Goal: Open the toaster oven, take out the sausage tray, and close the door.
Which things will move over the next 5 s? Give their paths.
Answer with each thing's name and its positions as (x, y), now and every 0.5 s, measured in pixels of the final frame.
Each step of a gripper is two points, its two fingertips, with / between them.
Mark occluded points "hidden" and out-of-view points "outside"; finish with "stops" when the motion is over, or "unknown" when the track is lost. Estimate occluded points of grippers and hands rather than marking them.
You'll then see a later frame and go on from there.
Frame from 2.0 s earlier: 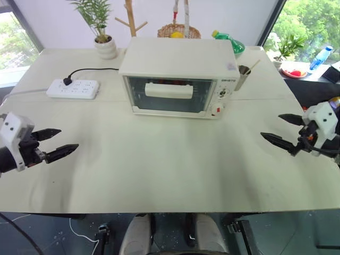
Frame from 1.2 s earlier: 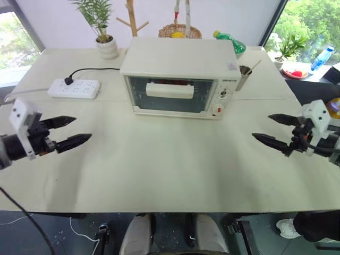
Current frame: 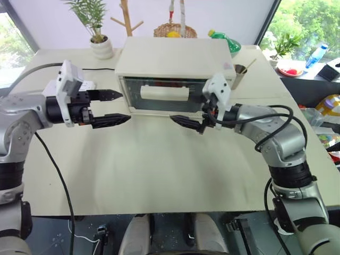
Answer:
white toaster oven: (175, 76) (172, 76) (172, 76) (173, 76) (174, 76) (173, 76) (171, 76) (169, 76) (169, 76) (166, 76) (166, 76)
glass oven door with white handle: (165, 98) (161, 109) (161, 113) (163, 117) (164, 127) (163, 133) (162, 133) stops
ridged metal tray: (166, 87) (164, 87) (164, 87) (165, 87) (166, 87) (165, 87) (163, 87) (161, 87) (161, 86) stops
red sausage: (158, 83) (156, 83) (156, 83) (157, 83) (158, 83) (157, 83) (155, 83) (153, 83) (152, 82) (148, 81) (148, 81)
red sausage: (173, 83) (171, 83) (171, 83) (171, 83) (172, 83) (171, 83) (170, 83) (168, 83) (168, 83) stops
red sausage: (179, 84) (177, 84) (177, 84) (178, 84) (178, 84) (178, 84) (176, 84) (175, 84) (175, 84) (172, 82) (171, 82)
left gripper: (123, 95)/(131, 117) (127, 77)/(137, 98) (139, 92)/(141, 95) (142, 106)/(144, 108) (148, 120)/(149, 122) (146, 124)/(147, 125) (128, 107)/(129, 109) (126, 105)/(127, 107) (127, 103)/(128, 105) (130, 103)/(131, 105) (130, 100)/(132, 103)
right gripper: (182, 96)/(170, 117) (173, 116)/(167, 140) (173, 120)/(167, 143) (187, 128)/(179, 151) (209, 128)/(195, 151) (199, 101)/(186, 121) (166, 83)/(162, 94) (159, 83)/(158, 93) (156, 84)/(157, 90) (157, 85)/(157, 88) (157, 85)/(157, 88)

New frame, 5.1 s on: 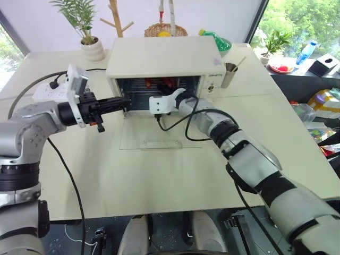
white toaster oven: (166, 76) (165, 76) (170, 76) (176, 76) (175, 76) stops
glass oven door with white handle: (160, 132) (160, 134) (164, 134) (170, 136) (169, 135) (167, 131) stops
ridged metal tray: (159, 86) (158, 89) (163, 94) (168, 98) (167, 98) (169, 101) (174, 112) (174, 121) (173, 129) stops
red sausage: (148, 81) (147, 87) (151, 91) (155, 96) (154, 96) (156, 100) (159, 111) (161, 121) (161, 130) stops
red sausage: (166, 82) (165, 88) (168, 92) (173, 97) (171, 96) (174, 101) (178, 110) (180, 118) (180, 126) stops
red sausage: (171, 82) (171, 88) (174, 92) (179, 97) (178, 96) (181, 101) (186, 109) (187, 117) (188, 123) stops
left gripper: (130, 100)/(132, 103) (134, 100)/(136, 103) (127, 101)/(129, 103) (119, 106)/(120, 107) (128, 87)/(129, 89) (133, 80)/(134, 82) (133, 80)/(134, 82) (130, 107)/(131, 109) (132, 129)/(132, 131) (149, 127)/(146, 132) (149, 128)/(147, 135)
right gripper: (157, 85)/(157, 88) (157, 96)/(157, 98) (161, 101)/(161, 104) (166, 107)/(166, 110) (165, 106)/(166, 109) (167, 111)/(168, 114) (173, 121)/(174, 124) (176, 130)/(177, 133) (177, 138)/(178, 140) (174, 141)/(175, 143) (175, 140)/(176, 142)

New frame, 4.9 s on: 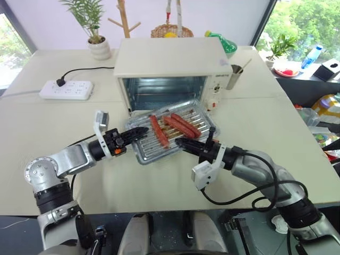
white toaster oven: (173, 75) (174, 75) (174, 75) (175, 75) (174, 75) (172, 76) (176, 76) (180, 76) stops
glass oven door with white handle: (165, 132) (167, 132) (167, 132) (168, 132) (167, 132) (165, 133) (168, 116) (172, 96) stops
ridged metal tray: (172, 131) (174, 131) (165, 140) (121, 152) (78, 159) (53, 158) (82, 158) (121, 158) (162, 154) (165, 155) (168, 156)
red sausage: (159, 131) (160, 131) (153, 140) (112, 154) (74, 163) (52, 164) (79, 163) (116, 160) (152, 156) (165, 156) (178, 157)
red sausage: (179, 127) (178, 127) (173, 137) (130, 146) (90, 149) (64, 148) (93, 150) (131, 151) (169, 155) (176, 154) (184, 154)
red sausage: (186, 125) (186, 126) (180, 135) (140, 143) (100, 144) (74, 141) (103, 144) (141, 149) (178, 157) (186, 158) (195, 159)
left gripper: (149, 128)/(147, 135) (149, 128)/(148, 131) (142, 138)/(142, 141) (100, 154)/(99, 157) (57, 168)/(57, 171) (33, 172)/(35, 175) (62, 166)/(63, 169) (99, 159)/(99, 161) (140, 145)/(140, 147) (119, 141)/(123, 146) (97, 138)/(106, 145)
right gripper: (175, 140)/(176, 142) (176, 140)/(177, 142) (178, 135)/(182, 155) (211, 129)/(209, 147) (220, 134)/(219, 143) (208, 139)/(208, 141) (200, 126)/(201, 129) (194, 109)/(195, 112) (225, 134)/(225, 137) (228, 138)/(227, 141) (230, 143)/(229, 146)

